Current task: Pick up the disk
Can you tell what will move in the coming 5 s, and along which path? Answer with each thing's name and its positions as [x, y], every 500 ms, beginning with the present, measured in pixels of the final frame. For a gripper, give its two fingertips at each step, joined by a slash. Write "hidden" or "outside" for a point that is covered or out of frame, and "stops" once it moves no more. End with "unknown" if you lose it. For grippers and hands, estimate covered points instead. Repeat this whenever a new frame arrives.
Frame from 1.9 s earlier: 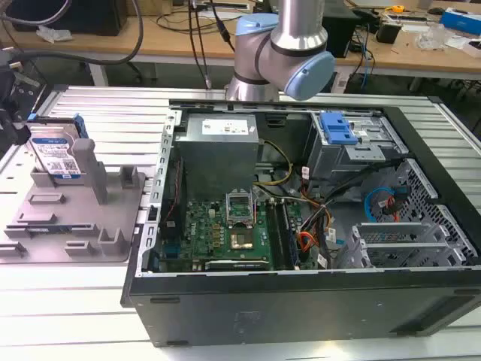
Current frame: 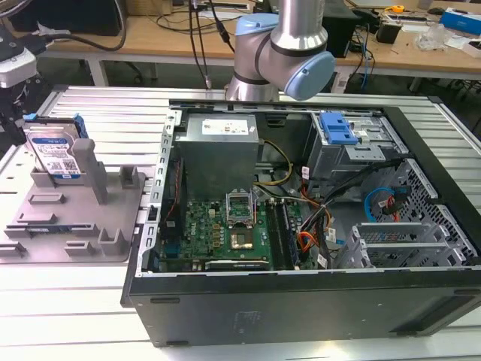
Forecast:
robot gripper: [23, 141]/[0, 153] [26, 138]/[0, 153] [30, 136]/[0, 154] [33, 134]/[0, 154] [31, 133]/[4, 153] [29, 133]/[8, 152] [29, 132]/[13, 152] [29, 131]/[15, 151] [29, 129]/[16, 148] [29, 123]/[17, 141] [28, 118]/[17, 136]

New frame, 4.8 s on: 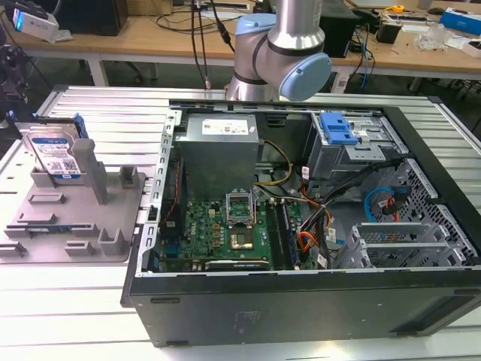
robot gripper: [29, 120]/[17, 138] [28, 116]/[17, 134] [28, 110]/[16, 127] [27, 104]/[16, 117] [27, 104]/[16, 118] [28, 105]/[17, 119] [30, 108]/[21, 122] [32, 111]/[23, 124] [34, 113]/[24, 126] [35, 115]/[26, 129] [36, 117]/[27, 131]

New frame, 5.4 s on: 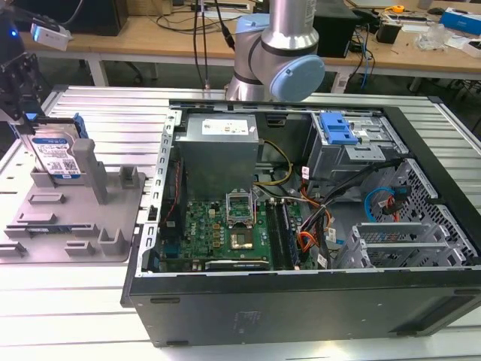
robot gripper: [38, 119]/[28, 132] [39, 121]/[30, 134] [40, 122]/[31, 136] [40, 123]/[31, 137] [41, 124]/[32, 138] [41, 125]/[33, 139] [40, 127]/[33, 140] [38, 129]/[33, 140] stops

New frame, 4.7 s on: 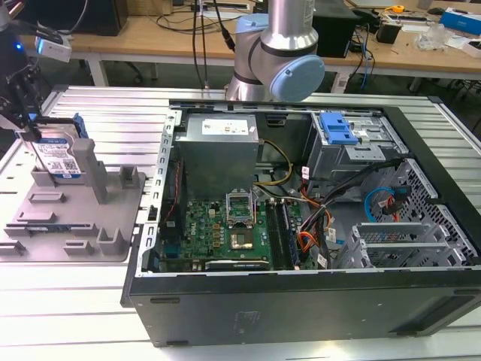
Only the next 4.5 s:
hard disk in blue caddy: [57, 150] [55, 147] [53, 143] [51, 139] [46, 127] [37, 108] [28, 82] [22, 67] [19, 58] [16, 50]
robot gripper: [36, 132]/[34, 140] [33, 127]/[31, 135] [31, 123]/[29, 131] [28, 118]/[26, 127] [20, 103]/[18, 112] [11, 86]/[8, 94] outside outside outside outside

